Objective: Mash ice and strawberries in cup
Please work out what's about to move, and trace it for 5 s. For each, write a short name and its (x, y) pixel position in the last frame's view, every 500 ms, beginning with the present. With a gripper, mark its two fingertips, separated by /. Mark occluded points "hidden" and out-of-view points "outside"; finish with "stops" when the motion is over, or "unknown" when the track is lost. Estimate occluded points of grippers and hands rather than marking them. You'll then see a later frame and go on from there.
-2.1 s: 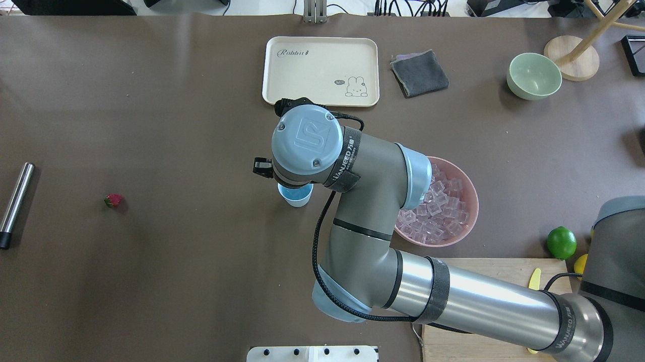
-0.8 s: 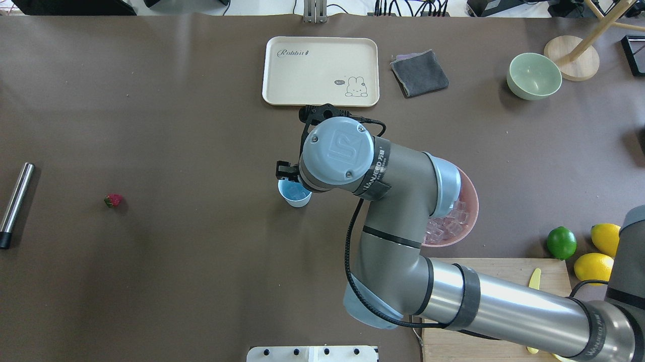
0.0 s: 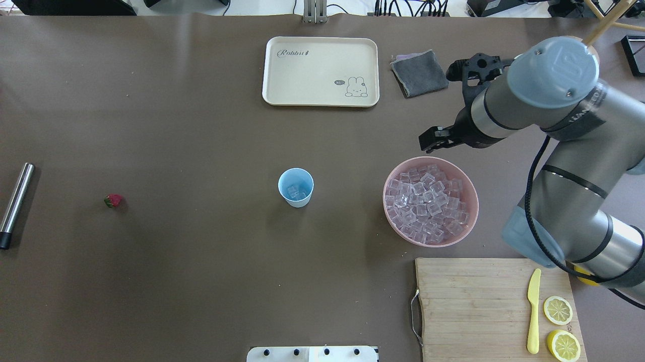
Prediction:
red strawberry: (114, 201) (114, 201) (114, 201) (114, 201) (114, 201) (114, 201) (114, 201) (113, 201) (111, 202) (109, 204) (136, 183)
robot's left gripper: outside (23, 141)/(60, 150) (87, 164)/(124, 166) (108, 182)/(142, 188) (96, 186)/(129, 194) (106, 188)/(124, 192) (107, 189)/(123, 193) (108, 191)/(124, 195) (108, 193)/(121, 196) (107, 195)/(117, 198) (128, 178)/(139, 180)
robot's right gripper: (428, 148)/(470, 142) (495, 129)/(533, 121) (540, 117)/(576, 107) (562, 111)/(598, 101) (567, 112)/(602, 102) (576, 112)/(612, 103) (612, 112)/outside (641, 114)/outside outside outside outside

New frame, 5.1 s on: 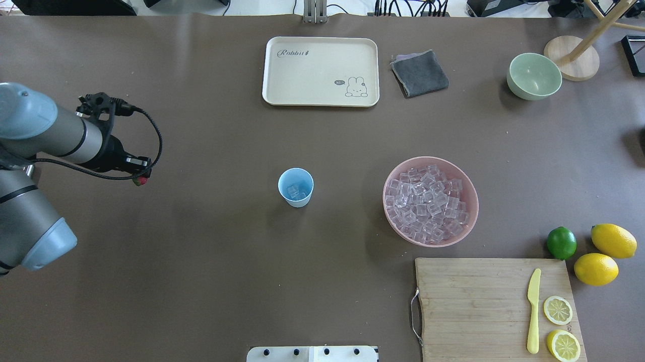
red strawberry: (141, 179) (194, 179) (246, 178) (287, 179) (292, 183) (296, 184) stops
robot's left gripper: (138, 171)/(149, 173) (197, 145)/(210, 146) (257, 154)/(270, 153) (283, 173)/(295, 172) (285, 177)/(297, 176) (265, 173)/(298, 171) (189, 153)/(227, 155) (92, 144)/(128, 150) (20, 151)/(52, 159) (0, 157)/(34, 161) (1, 165)/(34, 168)

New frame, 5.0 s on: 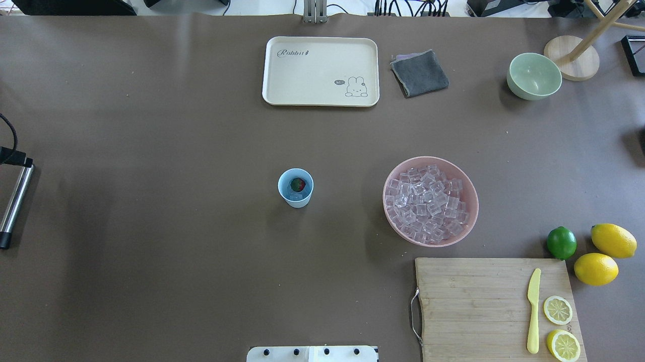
steel muddler with black tip: (16, 205) (16, 205) (16, 205) (21, 206) (71, 160) (121, 112) (181, 88) (250, 89) (282, 102) (286, 125) (289, 129)
robot's left gripper: (0, 164)/(33, 166) (14, 174)/(46, 178) (23, 177)/(47, 181) (34, 180)/(43, 181) (62, 149)/(71, 151) (118, 85)/(127, 88) (193, 34)/(203, 37) (271, 33)/(280, 39) (289, 75)/(298, 81) (286, 94)/(295, 101) (290, 93)/(299, 101)

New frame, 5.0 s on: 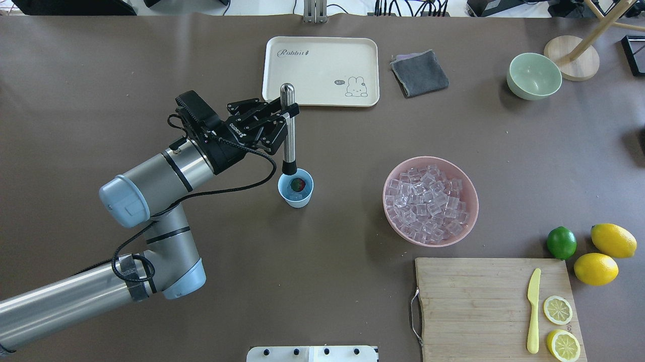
steel muddler with black tip: (288, 130) (296, 126) (296, 134) (296, 144) (295, 148) (294, 143) (297, 144) (236, 140) (142, 133) (49, 127) hidden
robot's left gripper: (290, 96)/(298, 103) (300, 100)/(309, 108) (300, 117)/(308, 125) (296, 120)/(305, 128) (296, 114)/(305, 121) (295, 108)/(304, 115) (300, 121)/(308, 128) (289, 75)/(298, 81) (204, 41)/(213, 42) (53, 69)/(61, 67) outside

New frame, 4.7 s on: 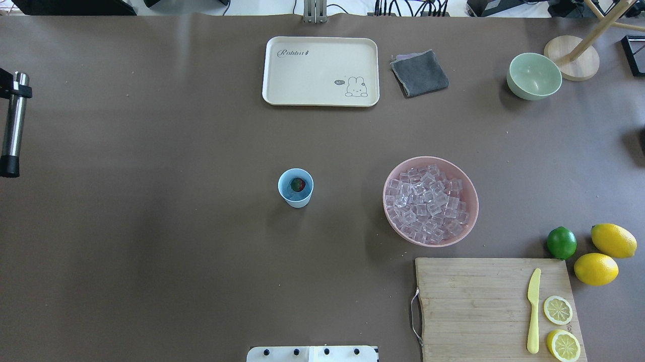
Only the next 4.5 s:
robot's left gripper: (24, 97)/(33, 94) outside outside outside outside outside outside outside outside outside

